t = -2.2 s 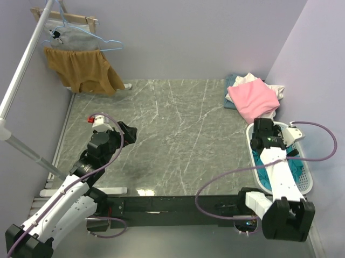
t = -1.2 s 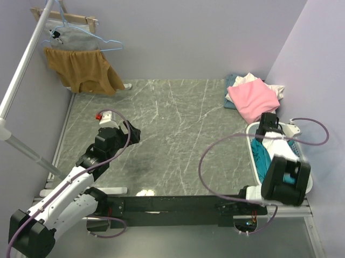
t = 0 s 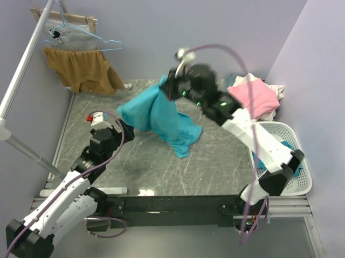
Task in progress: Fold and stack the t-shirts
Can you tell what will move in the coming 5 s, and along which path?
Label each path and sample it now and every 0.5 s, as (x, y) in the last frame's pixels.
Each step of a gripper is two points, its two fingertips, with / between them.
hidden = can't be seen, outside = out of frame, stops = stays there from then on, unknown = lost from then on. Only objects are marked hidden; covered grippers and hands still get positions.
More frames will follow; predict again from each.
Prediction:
turquoise t-shirt: (161, 117) (169, 138) (183, 132) (178, 126) (166, 136) (168, 136) (167, 136) (159, 131) (152, 130) (139, 133) (138, 134)
robot's left gripper: (115, 133)/(132, 126) (113, 132)/(129, 125) (119, 134)/(135, 127) (108, 131)/(124, 122) (116, 127)/(132, 121) (140, 130)/(156, 127) (153, 128)/(162, 127) (148, 111)/(148, 111) (121, 107)/(121, 107) (109, 112)/(109, 112) (112, 113)/(112, 113)
robot's right gripper: (158, 87)/(158, 87) (184, 132)/(184, 132) (205, 111)/(205, 111) (132, 96)/(132, 96) (150, 106)/(164, 101) (194, 130)/(209, 131) (199, 137)/(214, 140) (200, 140)/(206, 141) (195, 132)/(199, 132) (171, 112)/(178, 113) (156, 121)/(162, 122)

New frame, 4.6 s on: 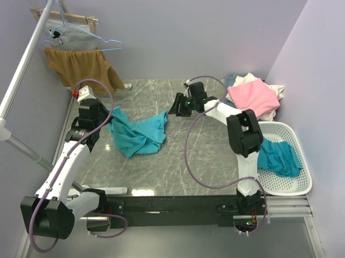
turquoise t-shirt: (137, 134) (138, 134) (140, 135) (156, 131) (183, 152) (202, 163) (202, 162) (202, 162) (193, 154) (183, 146) (183, 146)
robot's left gripper: (109, 112)/(109, 112) (112, 113)/(112, 113) (114, 114)/(114, 114) (104, 104)/(104, 104) (104, 100)/(104, 100) (140, 137)/(142, 137) (158, 157)/(168, 160) (170, 162)/(170, 162) (150, 128)/(150, 128) (135, 129)/(135, 129) (137, 128)/(137, 128)
robot's right gripper: (168, 113)/(175, 115) (156, 120)/(163, 121) (168, 123)/(168, 123) (208, 120)/(208, 120) (220, 125)/(220, 125) (215, 127)/(215, 127) (218, 120)/(218, 120) (219, 124)/(219, 124) (225, 123)/(225, 123) (215, 120)/(223, 123) (209, 134)/(217, 137)

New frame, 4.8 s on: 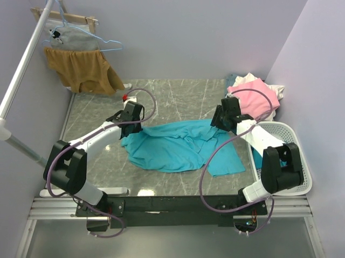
turquoise t-shirt: (183, 146) (183, 146) (179, 140) (174, 134) (171, 133) (171, 133) (171, 133) (172, 133) (172, 133) (172, 133) (171, 141)
robot's left gripper: (137, 128)/(137, 128) (138, 128)/(138, 128) (138, 128)/(138, 128) (126, 114)/(126, 114) (111, 110)/(127, 105) (128, 125)/(144, 121) (136, 146)/(152, 142) (118, 150)/(133, 141) (108, 151)/(122, 140) (120, 142)/(120, 142) (109, 133)/(109, 133)
robot's right gripper: (211, 124)/(219, 126) (205, 132)/(213, 134) (205, 133)/(205, 133) (209, 98)/(209, 98) (201, 84)/(211, 90) (208, 105)/(222, 110) (207, 141)/(221, 144) (199, 147)/(213, 148) (199, 147)/(212, 148) (204, 147)/(210, 148) (195, 170)/(195, 170)

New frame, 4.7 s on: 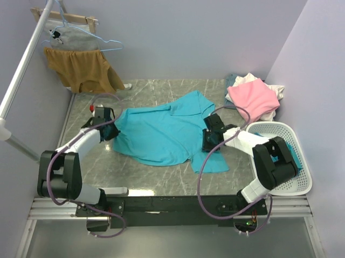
turquoise t-shirt: (171, 133) (171, 147) (171, 158) (171, 158) (171, 158) (171, 158) (173, 157) (174, 155) (174, 157) (174, 157) (180, 164)
robot's left gripper: (117, 135)/(117, 135) (99, 141)/(102, 140) (99, 129)/(115, 121) (106, 128)/(120, 120) (106, 129)/(121, 121) (107, 131)/(121, 122) (107, 130)/(121, 122) (107, 130)/(122, 121) (118, 122)/(130, 116) (126, 122)/(126, 122) (143, 153)/(143, 152)
robot's right gripper: (202, 151)/(206, 152) (199, 190)/(201, 190) (206, 136)/(220, 142) (200, 118)/(211, 122) (199, 121)/(208, 125) (200, 122)/(207, 125) (204, 121)/(204, 121) (213, 106)/(213, 106) (212, 114)/(212, 114) (212, 115)/(212, 115) (214, 144)/(214, 144)

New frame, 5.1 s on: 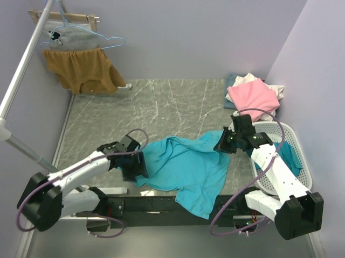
turquoise t-shirt: (184, 167) (183, 167) (184, 167) (184, 167) (184, 167) (184, 167) (184, 167) (184, 167) (184, 167) (182, 166) (177, 159)
robot's left gripper: (137, 179)/(148, 175) (137, 166)/(154, 160) (132, 176)/(150, 172) (133, 173)/(149, 169) (136, 173)/(144, 170) (139, 171)/(142, 170) (140, 172)/(144, 171) (140, 173)/(147, 171) (142, 176)/(146, 175) (145, 159)/(145, 159) (117, 127)/(117, 127)
robot's right gripper: (214, 148)/(214, 148) (215, 148)/(215, 148) (214, 148)/(214, 148) (214, 149)/(214, 149) (214, 149)/(214, 149) (214, 149)/(214, 149) (214, 150)/(214, 150) (214, 151)/(214, 151) (214, 151)/(214, 151) (215, 149)/(215, 149) (220, 120)/(220, 120)

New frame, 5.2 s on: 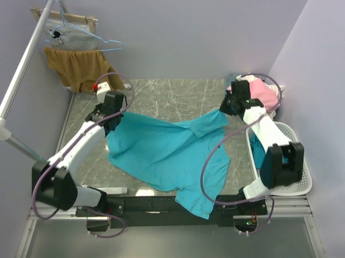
turquoise t-shirt: (174, 154) (175, 145) (176, 138) (176, 138) (176, 138) (176, 137) (175, 134) (174, 135) (174, 135) (172, 133) (170, 131)
robot's left gripper: (112, 114)/(112, 114) (121, 94)/(121, 94) (123, 98)/(123, 98) (123, 98)/(123, 98) (123, 99)/(123, 99) (118, 98)/(118, 98) (119, 96)/(119, 96) (120, 98)/(120, 98) (118, 100)/(118, 100) (103, 92)/(103, 92) (107, 99)/(107, 99)
robot's right gripper: (221, 109)/(221, 109) (215, 94)/(215, 94) (211, 99)/(214, 101) (216, 106)/(221, 109) (220, 106)/(221, 106) (217, 94)/(217, 94) (215, 92)/(215, 92) (212, 99)/(213, 100) (213, 93)/(213, 93) (215, 71)/(215, 71) (210, 91)/(210, 91)

